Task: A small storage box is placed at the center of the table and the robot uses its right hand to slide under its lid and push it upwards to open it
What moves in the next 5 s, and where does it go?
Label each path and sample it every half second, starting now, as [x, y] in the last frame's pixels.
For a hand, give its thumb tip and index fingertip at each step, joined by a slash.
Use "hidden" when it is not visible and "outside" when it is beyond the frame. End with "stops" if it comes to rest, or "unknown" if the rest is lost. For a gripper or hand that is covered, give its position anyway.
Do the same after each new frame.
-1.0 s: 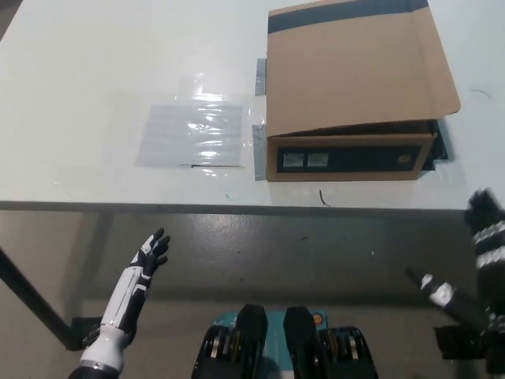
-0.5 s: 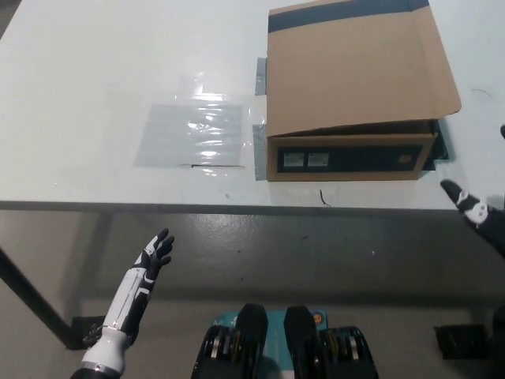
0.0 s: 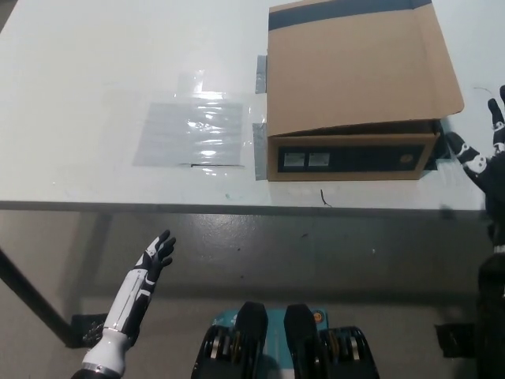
brown cardboard box lid: [358, 66] [358, 66] [357, 67] [355, 67] [353, 66] [353, 65] [353, 65] [353, 64] [350, 52] [348, 46] [345, 44]
right robot hand: [450, 135]/[492, 101] [452, 108]/[480, 87] [460, 102]/[465, 93] [467, 101]/[460, 95] [474, 97]/[465, 92] [483, 93]/[475, 89] [457, 98]/[454, 98] [439, 97]/[442, 96] [439, 73]/[436, 68] [412, 66]/[410, 58] [359, 69]/[365, 56]

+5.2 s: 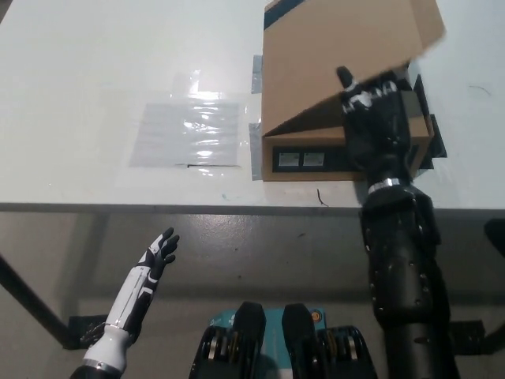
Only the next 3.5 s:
brown cardboard box lid: [344, 43] [264, 35] [211, 63] [183, 79] [178, 66] [176, 56] stops
left robot hand: [174, 257]/[178, 237] [175, 257]/[179, 236] [177, 247]/[181, 227] [178, 240]/[183, 220] [179, 242]/[183, 222] [178, 248]/[183, 227] [178, 254]/[183, 233] [178, 254]/[183, 234]
right robot hand: [342, 69]/[350, 55] [249, 75]/[265, 60] [189, 110]/[215, 91] [152, 138]/[187, 110] [145, 109]/[183, 65] [199, 29]/[245, 0] [380, 97]/[425, 64] [455, 244]/[503, 192]

